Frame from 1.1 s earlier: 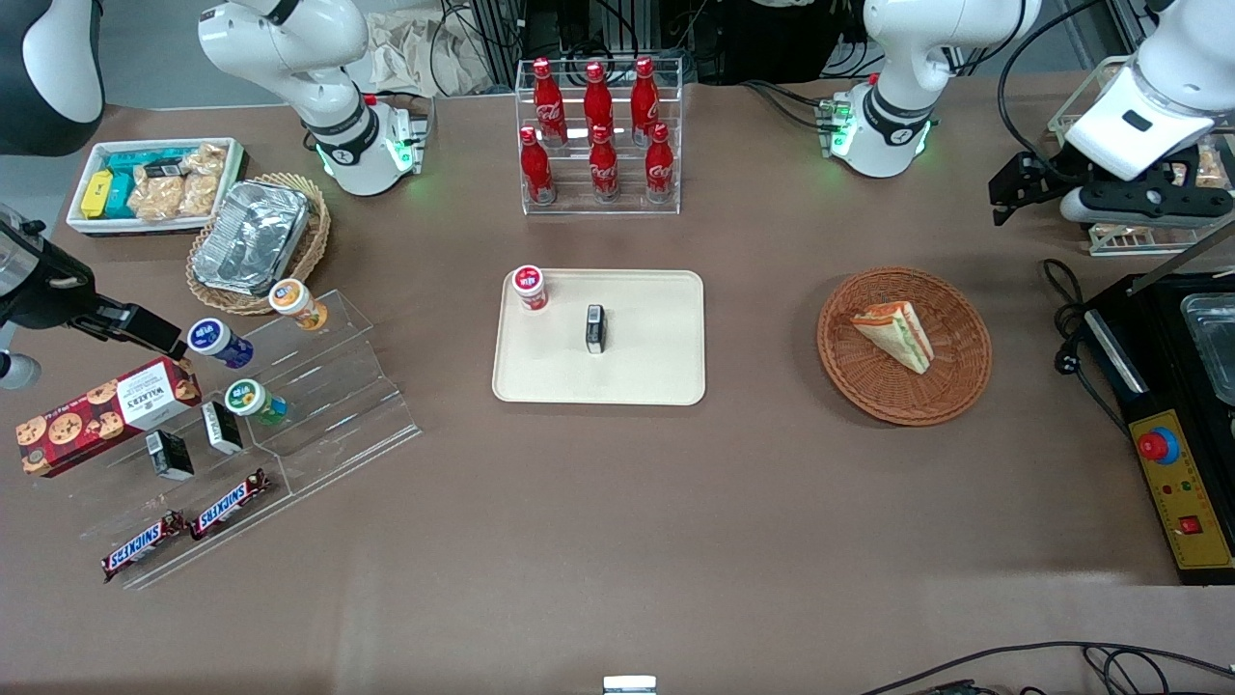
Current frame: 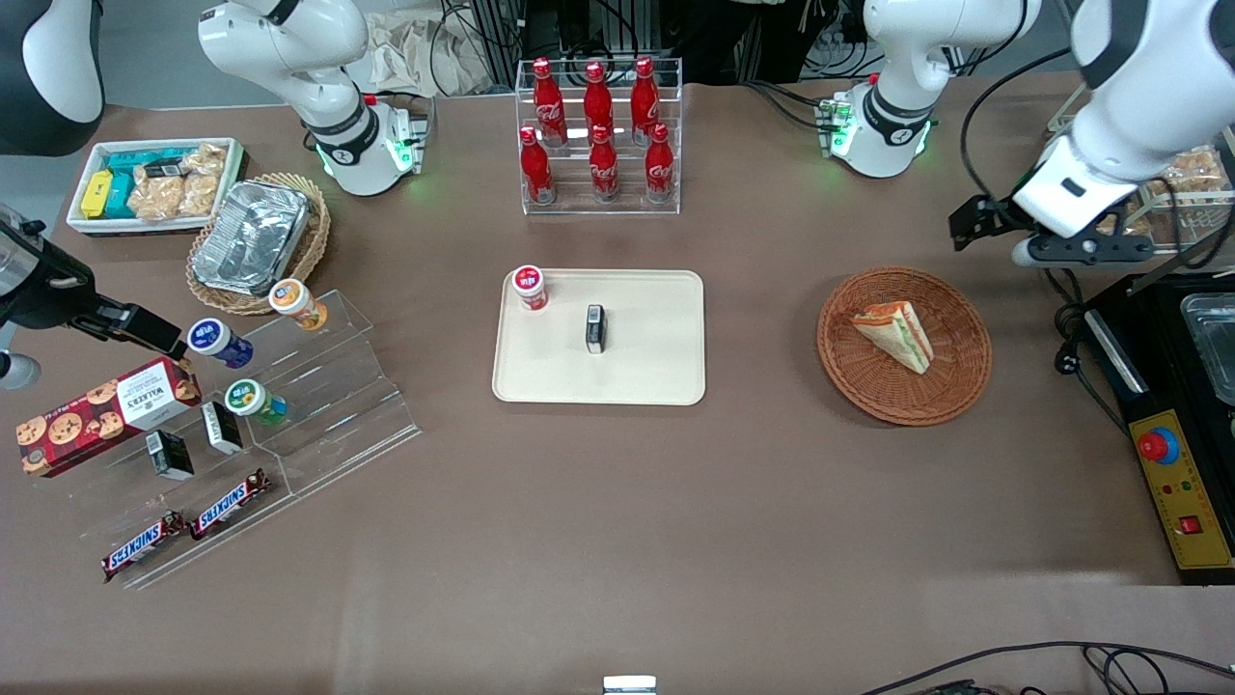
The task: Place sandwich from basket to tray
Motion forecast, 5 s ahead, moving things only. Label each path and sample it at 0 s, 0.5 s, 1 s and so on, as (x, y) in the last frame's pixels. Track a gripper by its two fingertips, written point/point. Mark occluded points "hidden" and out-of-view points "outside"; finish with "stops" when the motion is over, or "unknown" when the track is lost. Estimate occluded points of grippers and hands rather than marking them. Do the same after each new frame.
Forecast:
wrapped triangular sandwich: (895, 334) (895, 334) (895, 334) (895, 334) (895, 334) (897, 333) (926, 318) (958, 290) (924, 266) (839, 269) (763, 290)
gripper: (957, 245)/(1025, 245) (921, 263)/(976, 253) (913, 292)/(954, 263) (898, 324)/(930, 288) (883, 331)/(914, 296) (891, 325)/(903, 310) (921, 307)/(929, 298) (969, 269)/(977, 262) (933, 246)/(943, 241) (833, 223)/(844, 221) (750, 245)/(759, 244)

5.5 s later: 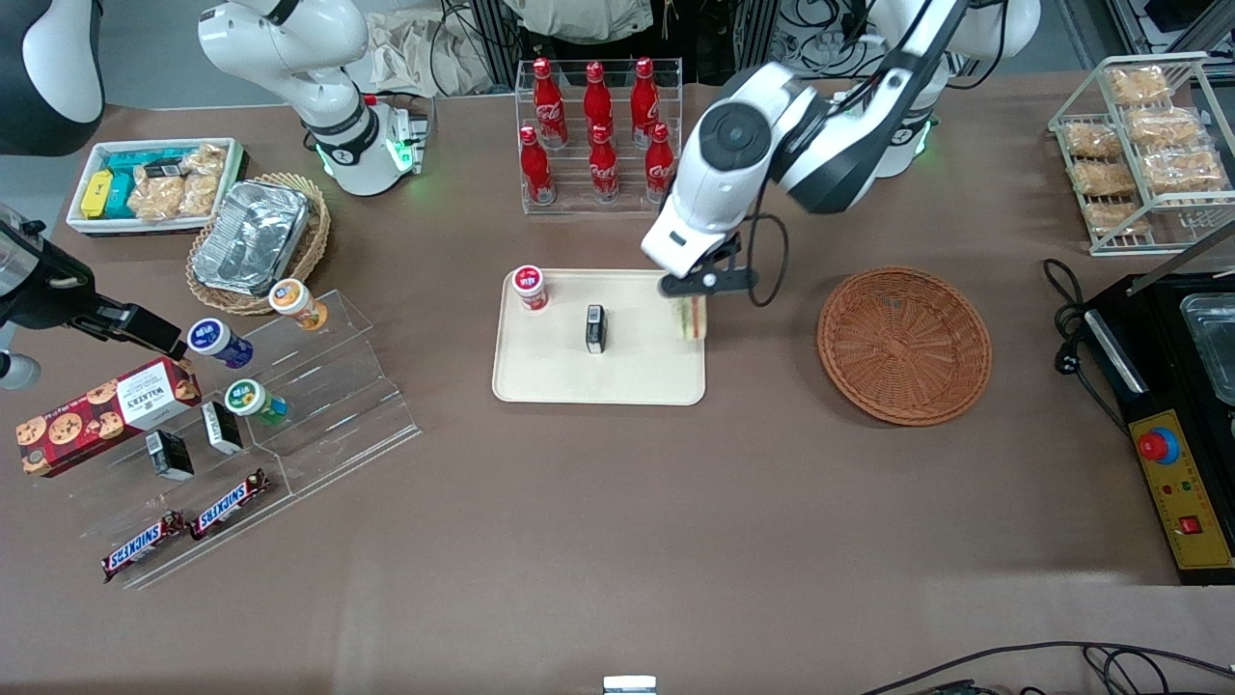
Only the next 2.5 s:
wrapped triangular sandwich: (691, 309) (676, 328) (669, 340) stops
gripper: (681, 270)/(690, 269) (655, 302)/(663, 301) (667, 312)/(675, 312) (661, 315)/(688, 313) (685, 322)/(741, 313) (802, 306)/(866, 296)

